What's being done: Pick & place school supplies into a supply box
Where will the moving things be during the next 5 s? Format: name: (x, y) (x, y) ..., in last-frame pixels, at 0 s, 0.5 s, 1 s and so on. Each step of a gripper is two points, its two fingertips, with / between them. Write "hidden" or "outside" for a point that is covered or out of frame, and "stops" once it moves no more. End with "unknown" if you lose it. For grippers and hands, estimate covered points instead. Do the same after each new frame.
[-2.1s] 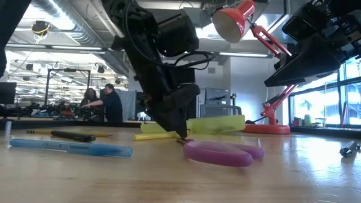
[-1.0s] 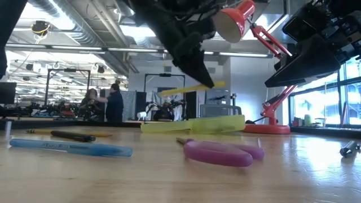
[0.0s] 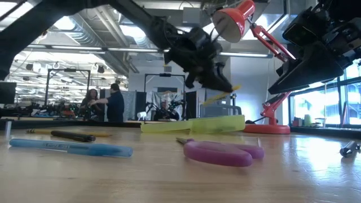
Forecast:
yellow pen: (222, 95) (218, 107) (217, 109) hidden hidden hidden hidden hidden hidden hidden hidden
robot's left gripper: (232, 91)/(231, 91) (229, 106)/(228, 107) (229, 107)/(227, 108) (230, 105)/(227, 108) (232, 97)/(230, 101) (239, 64)/(237, 63) (257, 64)/(256, 59) (229, 36)/(231, 30) (192, 34)/(195, 28) (149, 28)/(148, 21) (147, 34)/(147, 26)
robot's right gripper: (278, 89)/(269, 93) (278, 88)/(269, 93) (277, 88)/(269, 93) (278, 88)/(269, 93) (278, 88)/(269, 93) (289, 87)/(277, 94) (345, 102)/(320, 110) outside outside (339, 126)/(316, 124) outside/(343, 136)

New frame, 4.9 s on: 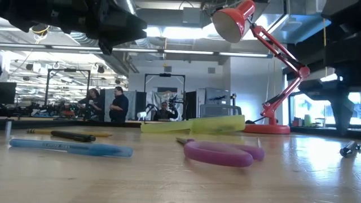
dark gray pen: (351, 148) (353, 148) (321, 128) (280, 101) (242, 103) (219, 109) (218, 118) hidden hidden hidden hidden
robot's left gripper: (147, 34)/(147, 26) (147, 35)/(147, 27) (147, 35)/(146, 28) (147, 38)/(147, 31) (144, 47)/(144, 41) (143, 44)/(141, 37) (143, 43)/(140, 35) (143, 43)/(140, 35) (130, 73)/(128, 69) (58, 108)/(55, 108) (42, 116)/(38, 116)
robot's right gripper: outside/(343, 136) outside/(352, 154) outside (303, 108)/(300, 108) (232, 86)/(233, 87) (224, 116)/(226, 116) (225, 121)/(226, 121) (215, 105)/(220, 106) (225, 97)/(225, 101) (229, 95)/(229, 99) (229, 95)/(229, 99)

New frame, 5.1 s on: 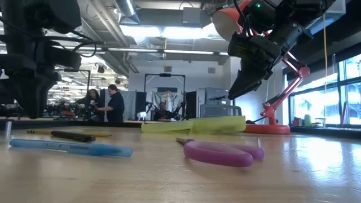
yellow pencil: (69, 133) (69, 133) (69, 133) (70, 133) (70, 133) (103, 134) (124, 134) (130, 135) (135, 135) (138, 135) (141, 135)
robot's left gripper: (40, 117)/(35, 118) (43, 117)/(37, 117) (54, 116)/(48, 119) (53, 122)/(47, 124) (53, 137)/(48, 138) (86, 132)/(86, 132) (109, 139)/(109, 139) (113, 137)/(113, 137) (116, 135)/(116, 135) (118, 134)/(118, 134) (121, 134)/(121, 134)
robot's right gripper: (229, 95)/(229, 99) (229, 95)/(229, 99) (230, 95)/(229, 99) (230, 96)/(229, 99) (233, 98)/(232, 101) (232, 98)/(231, 101) (223, 80)/(221, 83) (220, 92)/(216, 94) (180, 113)/(180, 112) (157, 125)/(158, 123) (161, 145)/(161, 143)

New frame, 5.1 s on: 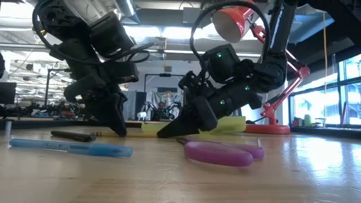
yellow pencil: (142, 135) (145, 135) (149, 135) (151, 135) (154, 135) (166, 127) (193, 106) (217, 104) hidden hidden hidden
robot's left gripper: (123, 136)/(123, 136) (128, 137)/(128, 137) (132, 122)/(131, 122) (121, 93)/(119, 92) (108, 95)/(108, 94) (112, 88)/(112, 87) stops
robot's right gripper: (163, 148)/(163, 147) (164, 150)/(164, 150) (164, 150)/(164, 150) (164, 145)/(164, 145) (166, 138)/(166, 138) (165, 127)/(165, 127) (189, 105)/(189, 105) (221, 108)/(222, 108) (220, 122)/(222, 121) (217, 122)/(219, 121) (214, 102)/(215, 103)

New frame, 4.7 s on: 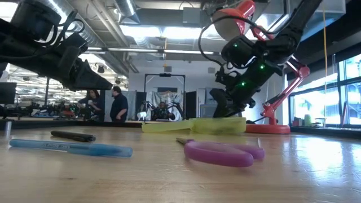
pink pencil: (259, 143) (259, 143) (259, 143) (259, 143) (259, 143) (259, 143) (260, 143) (257, 142) (251, 142) stops
purple scissors: (221, 152) (221, 152) (221, 152) (221, 152) (221, 152) (221, 152) (221, 152) (212, 152) (199, 152) stops
robot's right gripper: (213, 120)/(218, 119) (238, 91)/(229, 94) (262, 110)/(247, 106) (267, 115)/(248, 113) (271, 142)/(251, 140) (272, 144)/(252, 142) (269, 146)/(249, 144) (268, 152)/(263, 152) (267, 149)/(264, 149) (270, 126)/(268, 126) (235, 100)/(235, 100)

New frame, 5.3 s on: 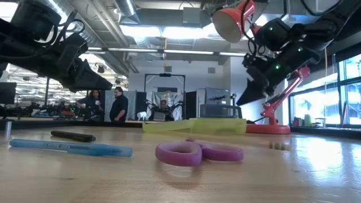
pink pencil: (253, 144) (175, 155) (98, 165) (82, 167) stops
blue pen: (71, 148) (67, 147) (63, 147) stops
black pen: (73, 136) (73, 136) (73, 136) (73, 136) (73, 136) (73, 136) (73, 136) (73, 136) (72, 136) (64, 136) (115, 111)
robot's left gripper: (112, 88)/(112, 87) (112, 88)/(112, 87) (112, 88)/(112, 87) (112, 87)/(113, 86) (111, 88)/(114, 82) (128, 67)/(123, 62) (107, 116)/(95, 116) (85, 139)/(70, 141) (80, 146)/(69, 147) (84, 140)/(81, 141) (136, 110)/(135, 110)
robot's right gripper: (237, 105)/(237, 105) (236, 105)/(235, 105) (238, 86)/(235, 87) (240, 79)/(228, 83) (244, 83)/(230, 87) (243, 93)/(232, 95) (244, 94)/(233, 96) (245, 95)/(233, 97) (246, 97)/(234, 98) (248, 100)/(236, 101) (262, 113)/(249, 114)

